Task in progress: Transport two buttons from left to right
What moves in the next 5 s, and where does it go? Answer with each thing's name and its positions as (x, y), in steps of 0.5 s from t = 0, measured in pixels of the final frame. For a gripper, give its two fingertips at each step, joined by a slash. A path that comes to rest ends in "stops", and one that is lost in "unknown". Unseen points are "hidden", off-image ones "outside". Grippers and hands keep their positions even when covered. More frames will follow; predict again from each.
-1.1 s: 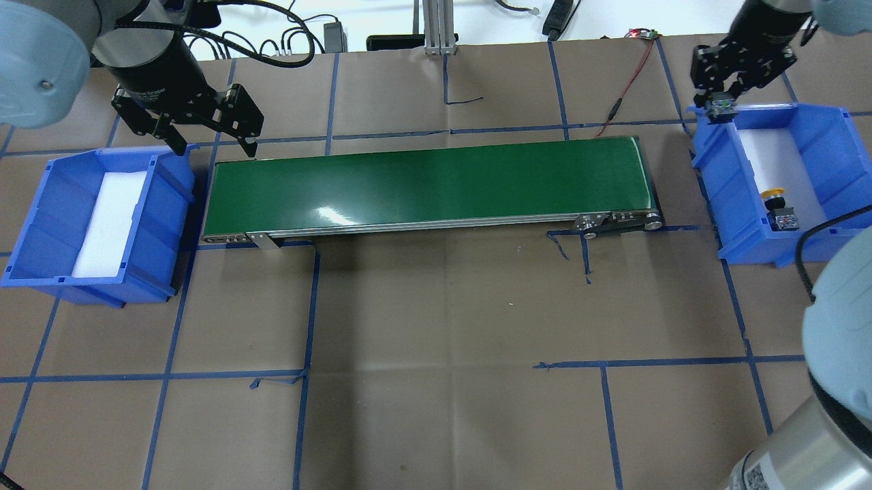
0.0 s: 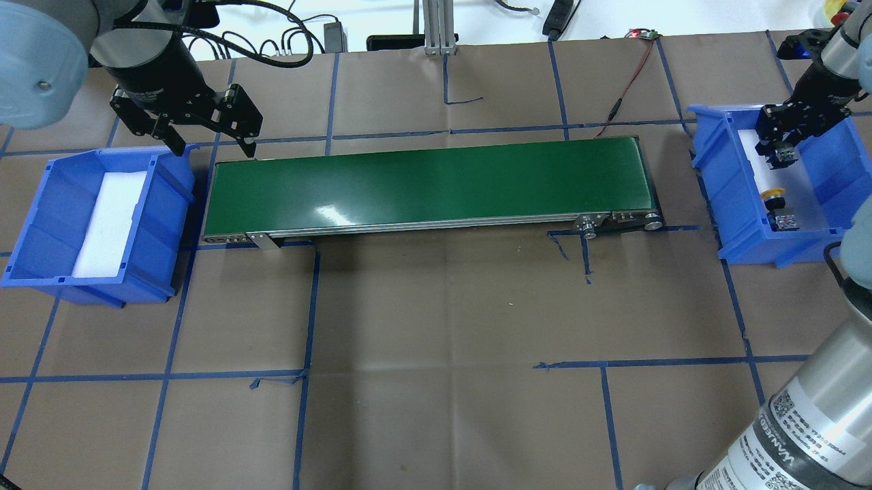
red-capped push button: (781, 152) (766, 158) stops
robot's right gripper: (763, 148)/(785, 147) (751, 158)/(772, 157) (743, 153)/(785, 151) (762, 128)/(812, 125) (732, 91)/(789, 84) (649, 87)/(715, 86) (609, 147)/(681, 151) (607, 160)/(679, 164) stops

